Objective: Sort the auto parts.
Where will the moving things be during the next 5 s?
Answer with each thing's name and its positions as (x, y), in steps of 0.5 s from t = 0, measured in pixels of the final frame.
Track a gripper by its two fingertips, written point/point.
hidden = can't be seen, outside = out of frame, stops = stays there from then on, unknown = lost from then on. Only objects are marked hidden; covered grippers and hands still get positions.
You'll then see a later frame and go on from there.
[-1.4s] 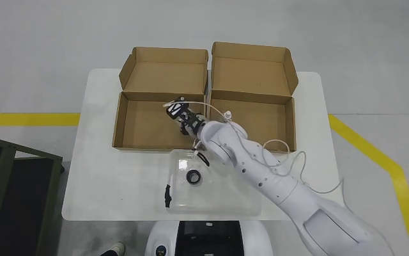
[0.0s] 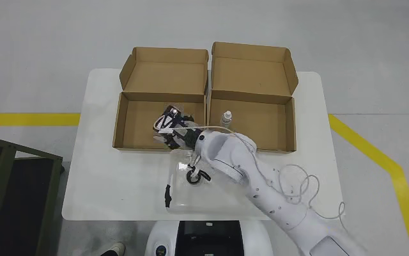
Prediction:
dark metal cylindrical sleeve: (194, 177) hidden (194, 177) (194, 177) (194, 177) (192, 177) (185, 175) (186, 152) (187, 129) (203, 113) (213, 107)
robot's right gripper: (154, 139)/(176, 109) (168, 183)/(183, 137) (187, 201)/(193, 155) (189, 199)/(196, 158) (189, 193)/(196, 160) (188, 183)/(193, 165) (181, 184)/(185, 163) (170, 161)/(180, 138) (178, 137)/(190, 117) (196, 117)/(207, 103) (211, 108)/(218, 98)

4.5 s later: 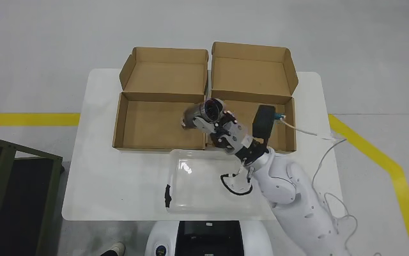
dark metal cylindrical sleeve: (203, 113) (213, 107) (204, 111) (187, 118) (173, 124) (169, 130) stops
robot's right gripper: (196, 117)/(207, 103) (211, 108)/(218, 98) (199, 111)/(210, 101) (178, 122)/(191, 109) (163, 129)/(175, 116) (158, 133)/(169, 119) (161, 134)/(171, 121) (148, 143)/(171, 112) (156, 127)/(189, 95) (219, 120)/(257, 100) (272, 129)/(315, 123)

